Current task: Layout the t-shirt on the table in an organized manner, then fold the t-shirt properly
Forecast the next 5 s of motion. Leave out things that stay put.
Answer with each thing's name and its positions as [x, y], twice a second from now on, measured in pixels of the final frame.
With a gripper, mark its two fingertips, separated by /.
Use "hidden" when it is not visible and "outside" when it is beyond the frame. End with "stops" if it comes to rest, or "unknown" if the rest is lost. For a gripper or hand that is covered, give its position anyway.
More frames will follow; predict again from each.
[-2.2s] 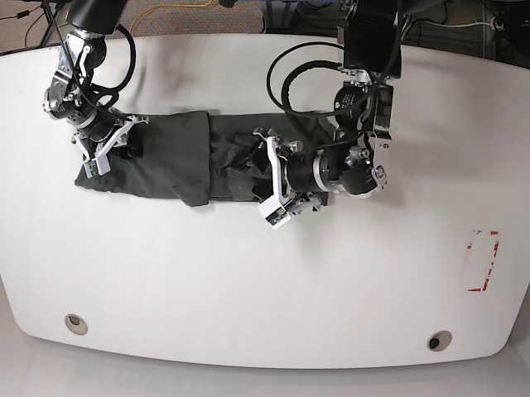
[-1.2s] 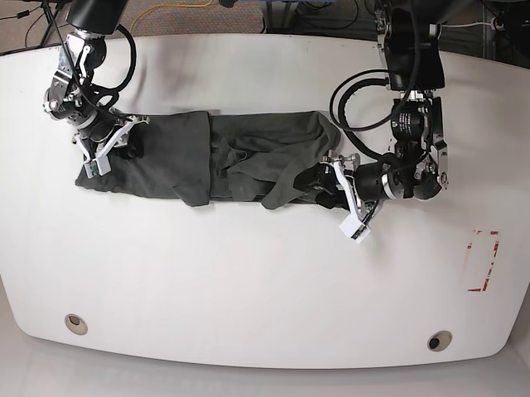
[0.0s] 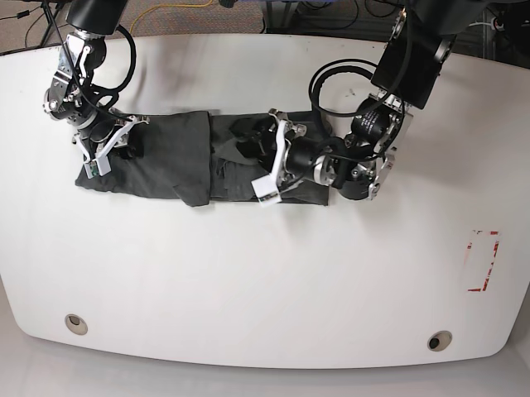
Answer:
dark grey t-shirt: [209, 157] [209, 157] [209, 157] [209, 157] [210, 156] [211, 155] [211, 155] [212, 153] [214, 144] stops
robot's left gripper: [236, 149]/[229, 134] [218, 127]/[216, 109] [288, 205]/[278, 190] [308, 168]/[304, 162] [265, 118]/[264, 110] [257, 129]/[256, 120] [301, 179]/[298, 170] [318, 146]/[315, 138] [292, 113]/[290, 105] [299, 140]/[296, 132] [299, 133]/[296, 126]

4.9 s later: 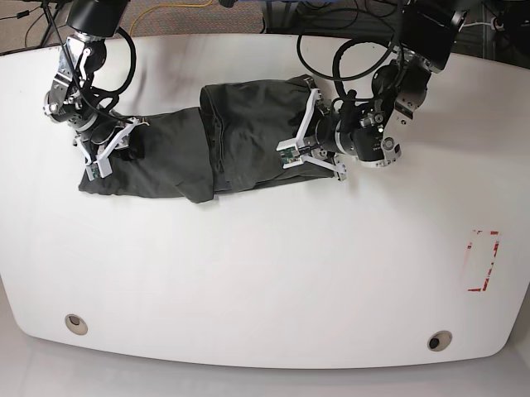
dark grey t-shirt: [214, 143] [217, 149] [221, 154] [224, 156] [224, 156] [224, 156] [223, 157] [223, 157] [223, 157] [223, 157] [229, 157]
robot's left gripper: [294, 136]/[291, 128] [300, 147]/[297, 140] [335, 163]/[332, 157] [344, 166]/[340, 159] [342, 191]/[337, 185] [348, 177]/[343, 172] [347, 179]/[342, 174] [352, 179]/[347, 175] [356, 194]/[351, 189] [346, 196]/[341, 192] [328, 186]/[323, 182]
robot's right gripper: [140, 157]/[132, 158] [140, 157]/[132, 158] [141, 158]/[133, 159] [132, 170]/[124, 172] [94, 185]/[63, 186] [94, 168]/[70, 159] [95, 162]/[77, 150] [98, 166]/[83, 153] [114, 172]/[97, 160] [118, 173]/[102, 162] [118, 162]/[115, 160]

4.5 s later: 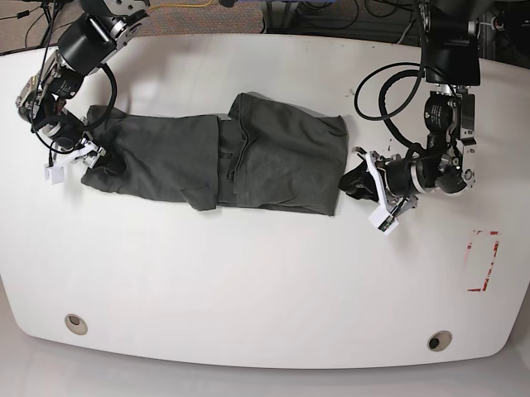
dark grey t-shirt: [223, 157] [229, 157] [229, 156] [228, 157] [228, 163] [240, 166] [254, 167] [265, 168] [273, 168] stops
robot's left gripper: [346, 196]/[341, 192] [328, 186]/[323, 182] [325, 186]/[319, 182] [325, 179]/[320, 177] [325, 179]/[320, 177] [326, 179]/[321, 177] [326, 179]/[321, 177] [321, 178]/[316, 176] stops
robot's right gripper: [118, 173]/[102, 162] [118, 162]/[115, 160] [117, 160]/[116, 159] [117, 160]/[116, 159] [111, 174]/[109, 174] [143, 201]/[140, 201] [196, 205]/[194, 206] [236, 211]/[233, 213] [271, 206]/[268, 208] [282, 202]/[271, 209] [339, 189]/[310, 217]

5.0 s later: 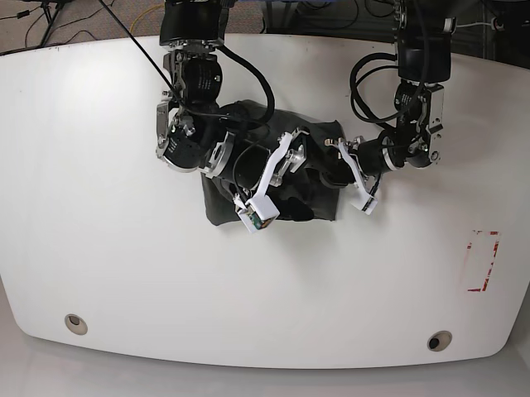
dark grey t-shirt: [272, 165] [272, 165] [272, 165] [273, 165] [274, 165] [274, 165] [274, 165] [278, 166] [292, 172] [307, 178] [310, 180]
robot's left gripper: [319, 176]/[315, 173] [319, 177]/[314, 174] [316, 179]/[311, 176] [327, 183]/[322, 180] [359, 199]/[354, 195] [401, 182]/[396, 179] [404, 177]/[399, 174] [407, 178]/[402, 175] [407, 177]/[402, 174] [399, 172]/[394, 168] [387, 174]/[382, 171]
robot's right gripper: [339, 189]/[310, 217] [272, 198]/[240, 222] [273, 187]/[243, 211] [283, 194]/[255, 216] [324, 190]/[298, 217] [320, 210]/[293, 235] [315, 200]/[289, 224] [305, 207]/[303, 208] [317, 226]/[315, 228] [344, 235]/[342, 237] [345, 237]/[343, 239]

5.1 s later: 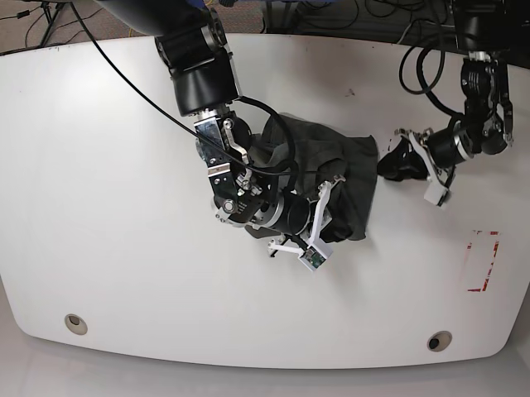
robot's left gripper: [385, 187]/[380, 184] [375, 195]/[370, 194] [364, 196]/[359, 195] [364, 195]/[359, 194] [364, 194]/[359, 193] [363, 194]/[359, 193] [363, 194]/[359, 193] [363, 194]/[359, 193] [368, 192]/[363, 190] [406, 214]/[401, 211] [472, 209]/[466, 208]
robot's right gripper: [346, 237]/[344, 239] [346, 234]/[344, 236] [348, 235]/[346, 237] [349, 246]/[347, 248] [355, 250]/[353, 252] [362, 250]/[360, 251] [361, 241]/[352, 247] [372, 247]/[332, 268] [353, 197]/[314, 223] [352, 169]/[329, 193] [360, 163]/[341, 190]

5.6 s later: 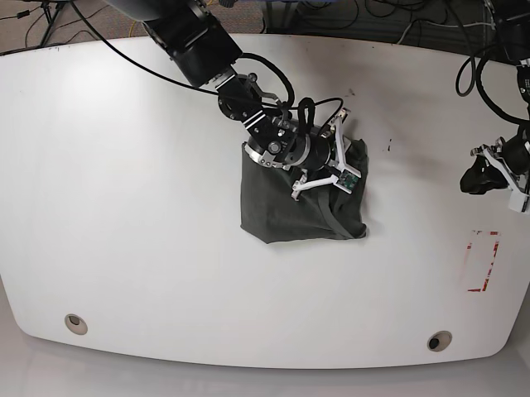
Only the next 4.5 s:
robot's right gripper: [355, 167]/[348, 176] [364, 173]/[361, 177] [369, 173]/[366, 177] [365, 161]/[357, 173] [368, 155]/[355, 174] [377, 156]/[363, 174] [364, 170]/[357, 177] [365, 163]/[353, 176] [360, 168]/[359, 170] [374, 173]/[373, 174]

